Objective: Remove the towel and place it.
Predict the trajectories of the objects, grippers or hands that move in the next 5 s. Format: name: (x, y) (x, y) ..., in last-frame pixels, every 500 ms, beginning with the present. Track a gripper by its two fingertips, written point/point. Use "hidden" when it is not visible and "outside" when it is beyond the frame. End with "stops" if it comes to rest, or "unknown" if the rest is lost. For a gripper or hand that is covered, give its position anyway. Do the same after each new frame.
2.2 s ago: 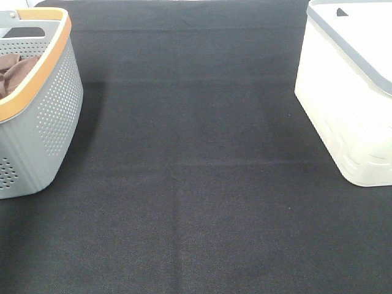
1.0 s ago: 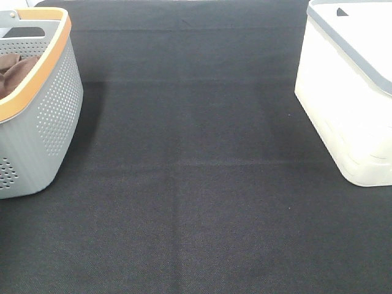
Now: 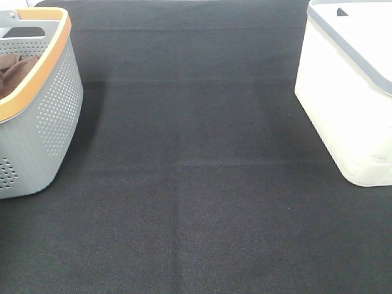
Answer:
brown towel: (12, 75) (11, 59) (18, 41) (38, 23) (110, 22) (196, 32) (191, 34) (191, 34) (193, 33) (195, 36) (198, 41)
right gripper: outside outside outside outside outside (244, 28)/(249, 45) (225, 11)/(234, 26) (222, 14)/(233, 30) (225, 13)/(234, 28) (227, 20)/(233, 33) (233, 29)/(237, 36)

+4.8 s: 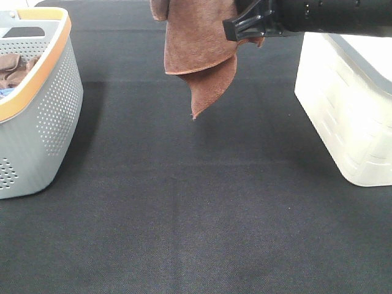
brown towel: (203, 40) (192, 48) (188, 76) (195, 72) (202, 67) (208, 70) (205, 101) (200, 125) (197, 149) (196, 165) (196, 165)
left gripper: outside outside outside outside outside (135, 58)/(140, 56) (125, 106)/(132, 104) (120, 147)/(126, 146) (108, 170)/(128, 174) (98, 170)/(135, 179) (103, 83)/(145, 89)
right gripper: (234, 22)/(238, 28) (235, 39)/(239, 45) (247, 49)/(252, 54) (253, 44)/(258, 47) (260, 38)/(264, 39) (265, 43)/(270, 43) (268, 95)/(273, 95) (269, 142)/(274, 142) (260, 175)/(284, 174) (247, 183)/(293, 183) (248, 127)/(295, 133)

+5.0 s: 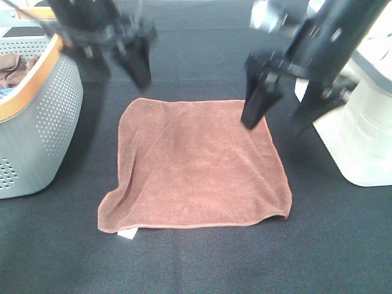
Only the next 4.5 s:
left gripper: (103, 83)/(145, 89) outside (1, 95)/(17, 92) outside outside outside outside outside outside outside
right gripper: (248, 127)/(295, 133) (297, 58)/(353, 60) (370, 113)/(387, 124) outside outside outside outside outside outside outside

